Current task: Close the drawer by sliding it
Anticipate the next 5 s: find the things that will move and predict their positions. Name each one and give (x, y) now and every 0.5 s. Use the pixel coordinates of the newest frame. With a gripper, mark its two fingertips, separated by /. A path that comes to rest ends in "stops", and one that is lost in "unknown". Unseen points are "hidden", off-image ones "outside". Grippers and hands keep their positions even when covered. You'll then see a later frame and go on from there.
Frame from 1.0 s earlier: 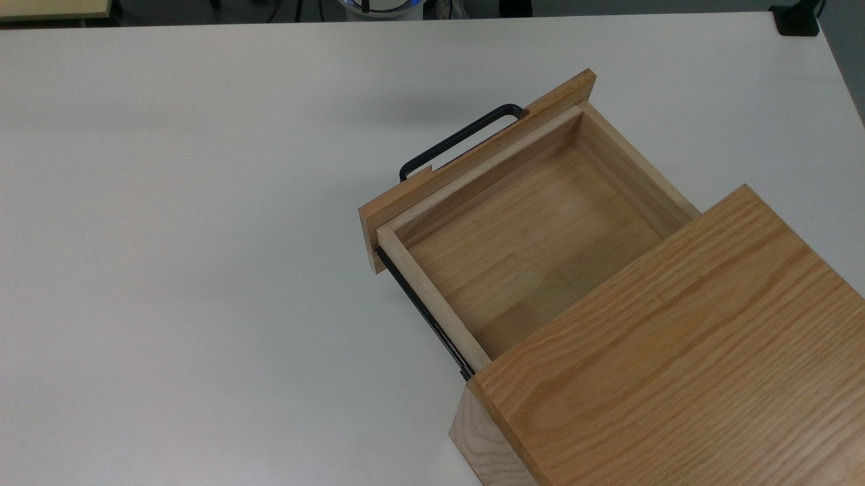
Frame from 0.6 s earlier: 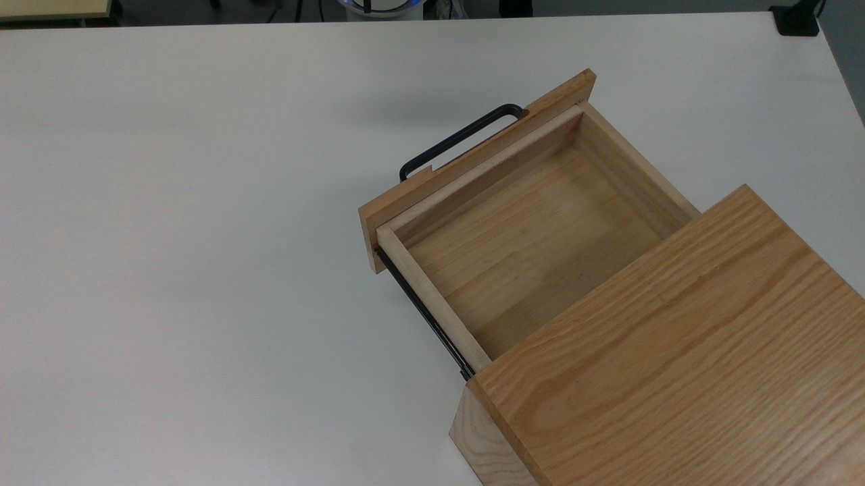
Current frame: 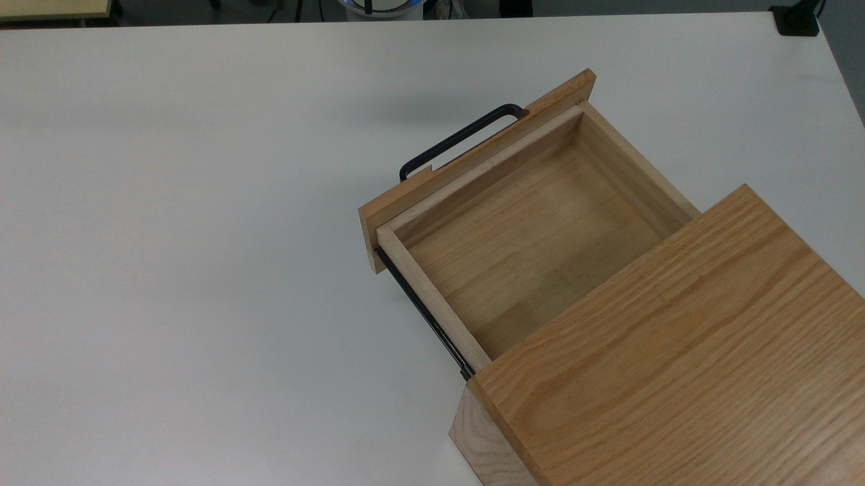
wooden drawer with black handle: (535, 229) (535, 229) (535, 229) (535, 229) (535, 229) (536, 231) (549, 247) (579, 283) (615, 324) (643, 354) (660, 374)
gripper: (289, 9)/(368, 13) (290, 9)/(368, 13) (289, 13)/(368, 11) (310, 34)/(378, 19) (387, 59)/(402, 55) (441, 126)/(444, 125) (459, 163)/(460, 163) (480, 199)/(481, 199) (511, 231)/(512, 232) (538, 262)/(539, 262) (553, 286)/(553, 286)

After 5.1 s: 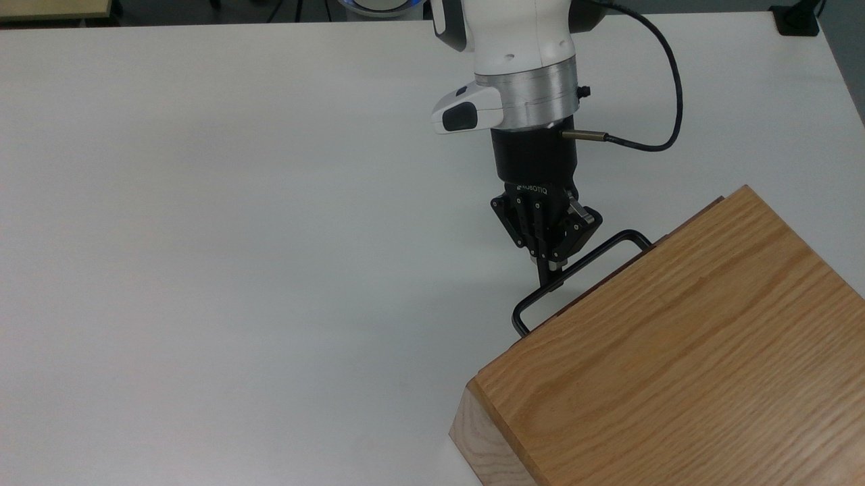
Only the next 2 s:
gripper: (552, 289)/(553, 289) (553, 290)/(554, 290) (541, 288)/(541, 288) (492, 186)/(508, 192) (395, 50)/(465, 77)

